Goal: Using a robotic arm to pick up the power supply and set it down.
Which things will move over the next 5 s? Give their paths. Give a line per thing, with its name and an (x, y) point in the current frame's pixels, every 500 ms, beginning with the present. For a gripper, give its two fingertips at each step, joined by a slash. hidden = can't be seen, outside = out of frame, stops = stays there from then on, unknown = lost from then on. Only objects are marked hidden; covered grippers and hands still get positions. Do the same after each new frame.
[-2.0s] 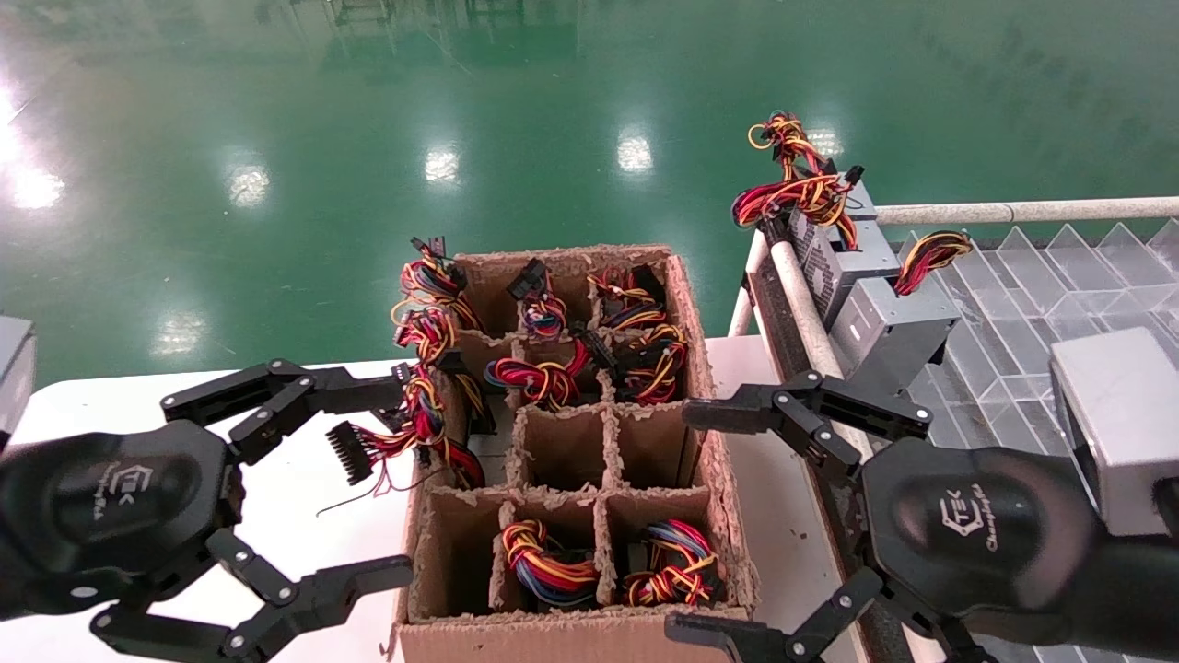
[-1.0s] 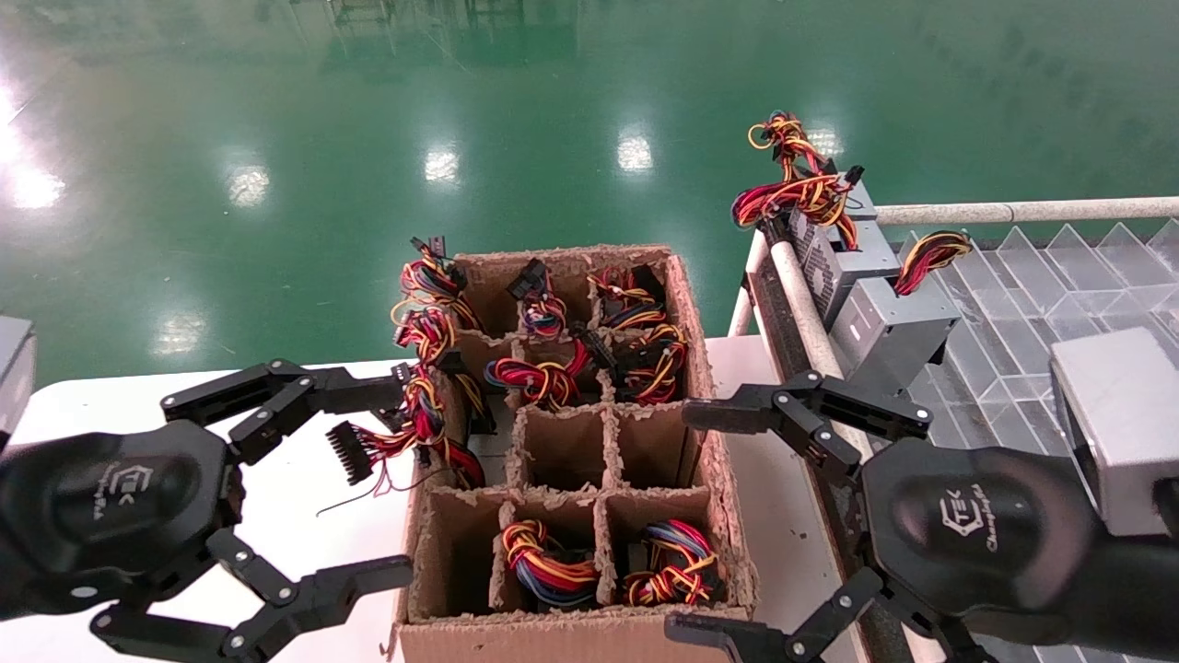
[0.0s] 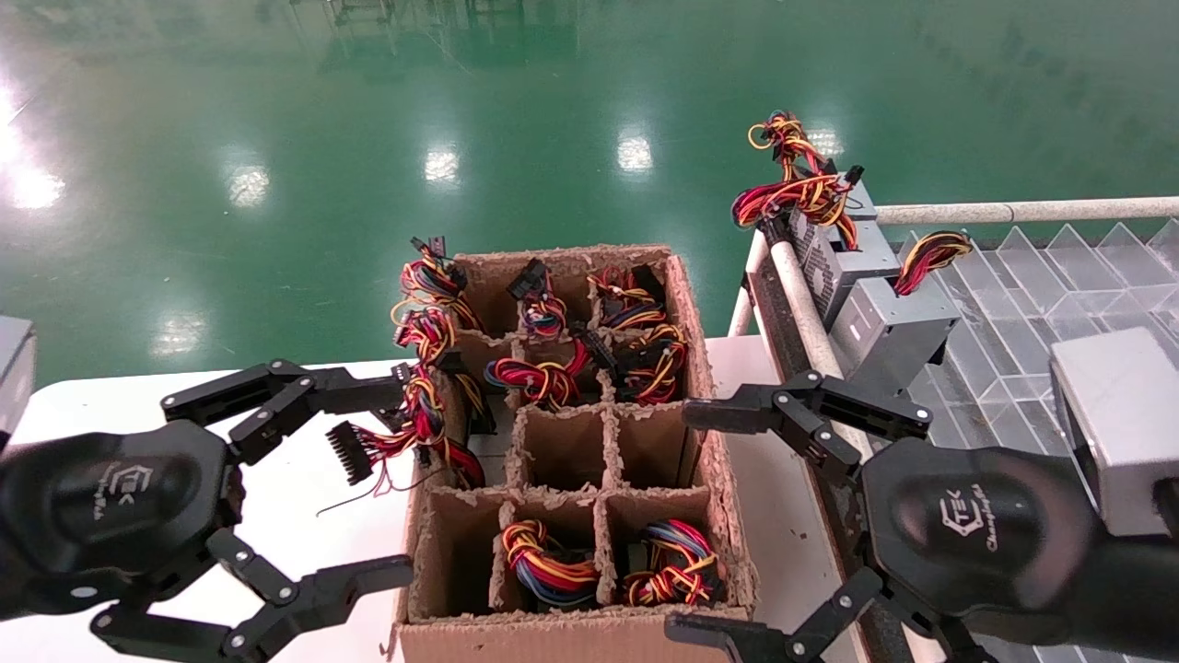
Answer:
grey power supply with coloured cables: (554, 392) (554, 392) (554, 392) (554, 392) (554, 392) (554, 392) (555, 389) (557, 353) (587, 277) (721, 311) (855, 345)
robot's left gripper: (406, 568)/(403, 394) (414, 556)/(410, 401) (431, 522)/(427, 423) (439, 484)/(438, 453) (440, 473)/(439, 464) stops
robot's right gripper: (684, 647)/(686, 473) (685, 439)/(714, 337) (615, 374)/(653, 308) (570, 379)/(604, 321) (555, 379)/(579, 338) (565, 376)/(574, 360) (554, 350)/(558, 343) (519, 239)/(522, 230) (566, 39)/(570, 25) outside (958, 87)/(965, 70)

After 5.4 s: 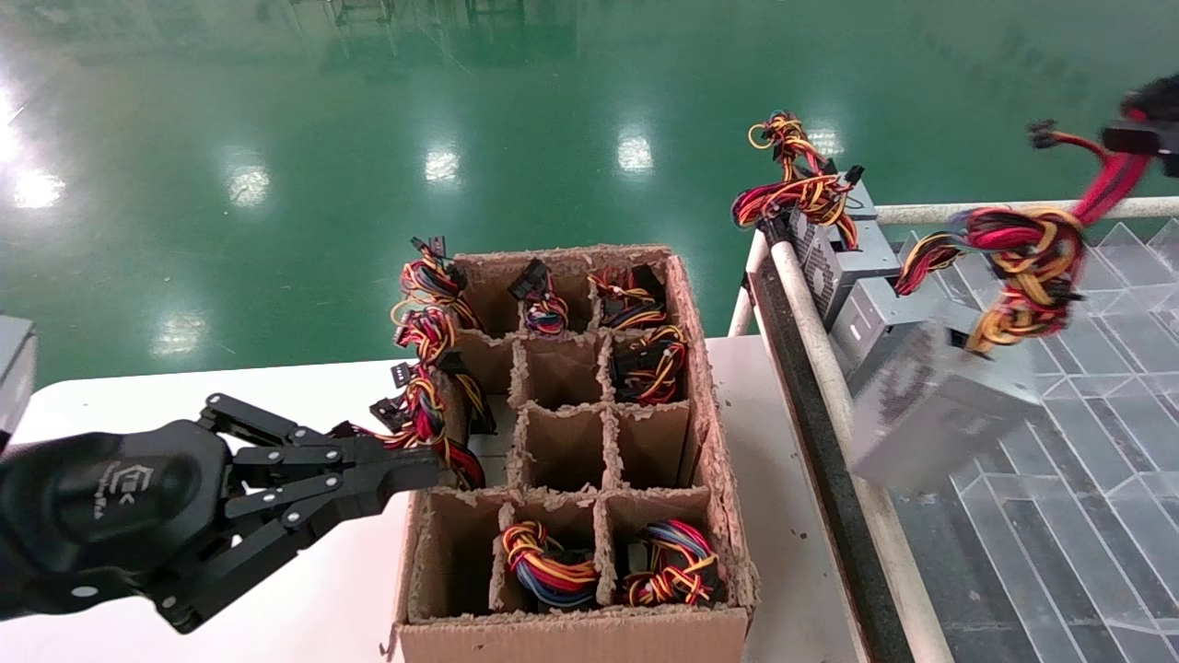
grey power supply with coloured cables: (962, 372) (983, 343) (951, 331) (920, 338) (913, 349) (910, 356) (918, 360) (923, 365) stops
robot's left gripper: (440, 473)/(439, 464) (440, 473)/(439, 464) (440, 473)/(439, 464) (440, 473)/(439, 464) (440, 473)/(439, 464) (440, 473)/(439, 464) (440, 473)/(439, 464) (440, 473)/(439, 464) (440, 475)/(439, 462) (438, 498)/(435, 441) (424, 539)/(419, 411)
robot's right gripper: (1084, 159)/(1092, 146) (1080, 138)/(1090, 128) (1004, 150)/(1013, 141) (970, 164)/(978, 155) (938, 197)/(945, 190) (918, 205)/(931, 193) (916, 169)/(954, 127) (851, 234)/(906, 160) (777, 334)/(823, 244) (721, 439)/(753, 330) (688, 576)/(700, 428)

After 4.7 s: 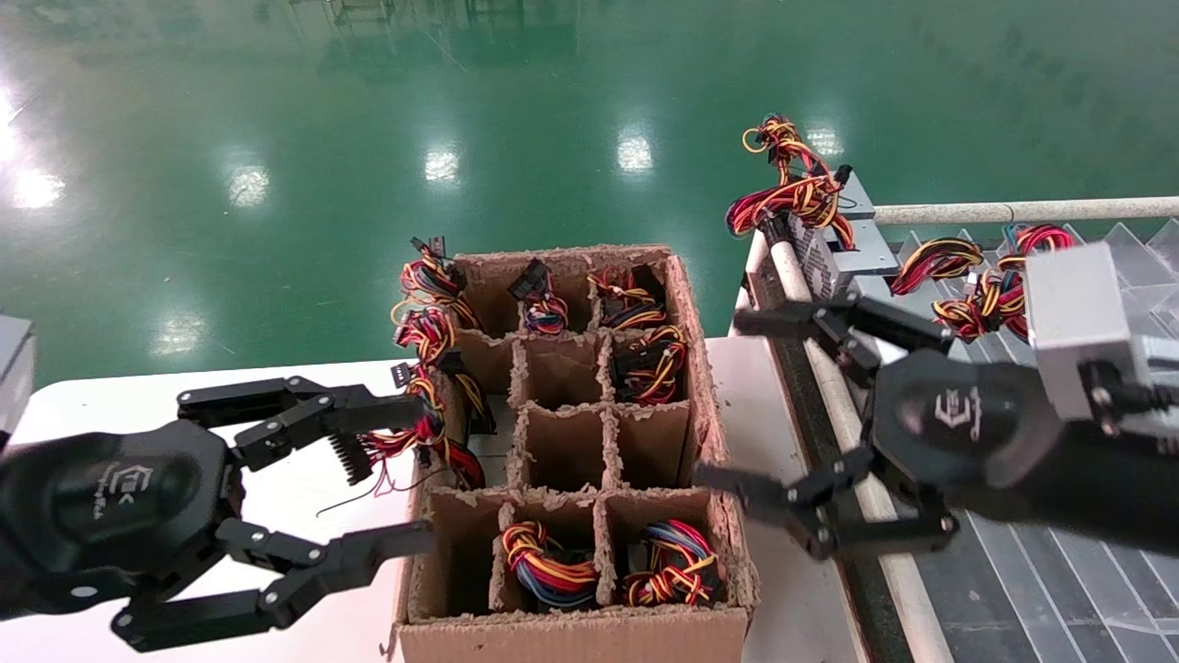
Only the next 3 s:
robot's left gripper: (434, 514)/(430, 429) (416, 551)/(413, 403) (406, 567)/(403, 394) stops
robot's right gripper: (704, 489)/(729, 368) (684, 634)/(688, 465) (684, 661)/(684, 481) (684, 650)/(686, 474) stops

